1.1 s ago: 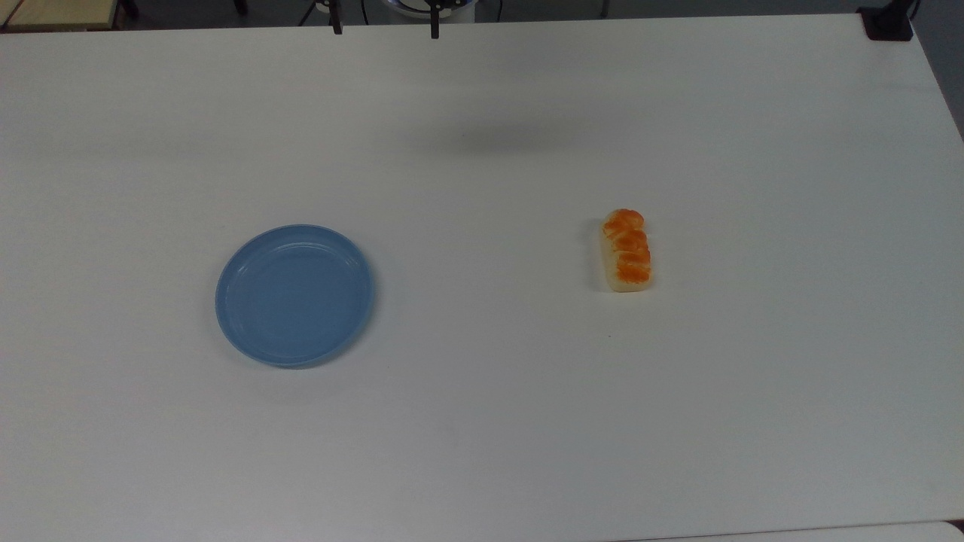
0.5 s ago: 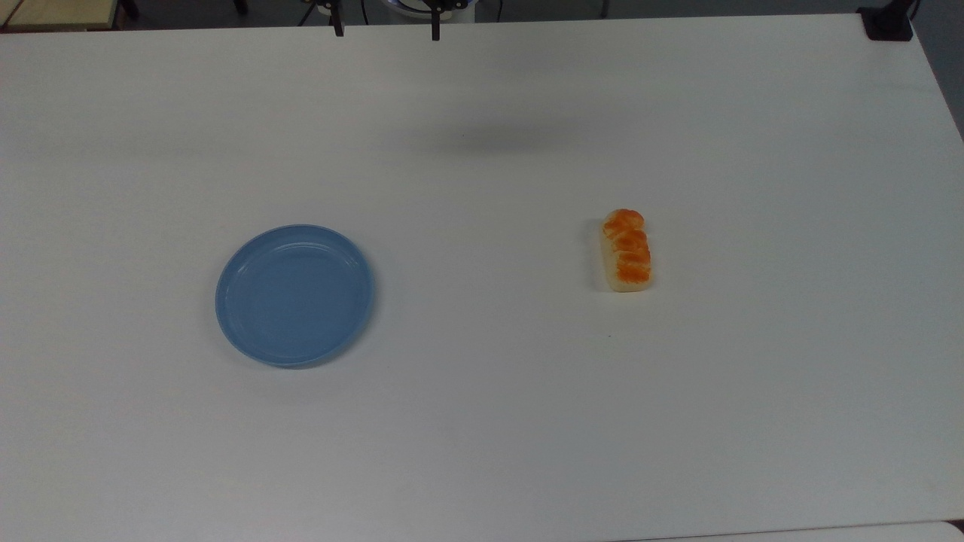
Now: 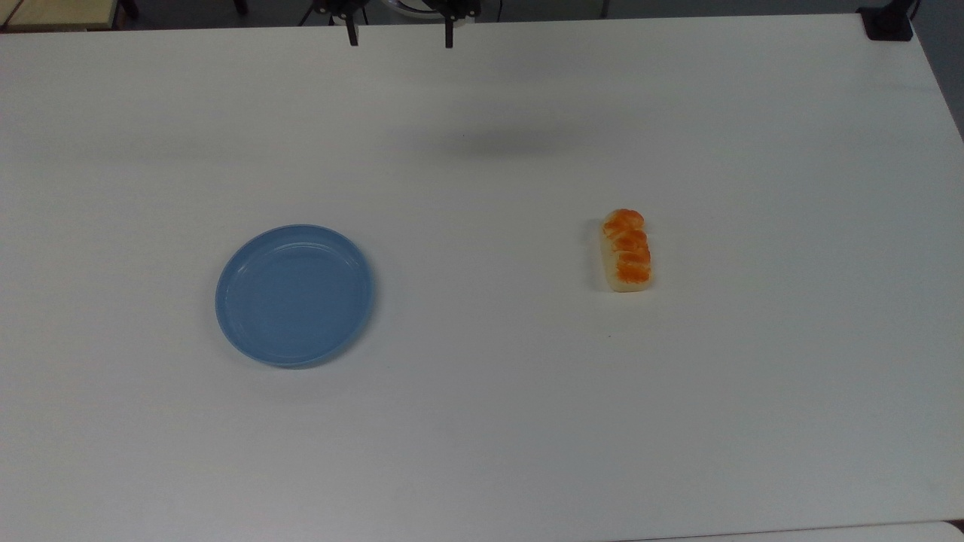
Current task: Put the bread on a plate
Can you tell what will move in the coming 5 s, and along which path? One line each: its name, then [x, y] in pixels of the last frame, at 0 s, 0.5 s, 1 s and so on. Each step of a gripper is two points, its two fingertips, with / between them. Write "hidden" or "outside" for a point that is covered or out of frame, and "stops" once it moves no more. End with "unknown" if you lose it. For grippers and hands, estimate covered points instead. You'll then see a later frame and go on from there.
golden bread roll: [627, 250] [627, 250] [627, 250] [627, 250] [626, 250] [601, 263] [407, 276] [311, 282] [306, 291] stops
gripper: [357, 41]/[442, 43] [436, 105]/[516, 100] [570, 203]/[641, 202] [601, 243]/[665, 241] [604, 253]/[646, 251] [588, 265]/[623, 262] [373, 283]/[411, 278] [283, 285]/[319, 280] [266, 292]/[334, 284] [314, 166]/[396, 165] outside

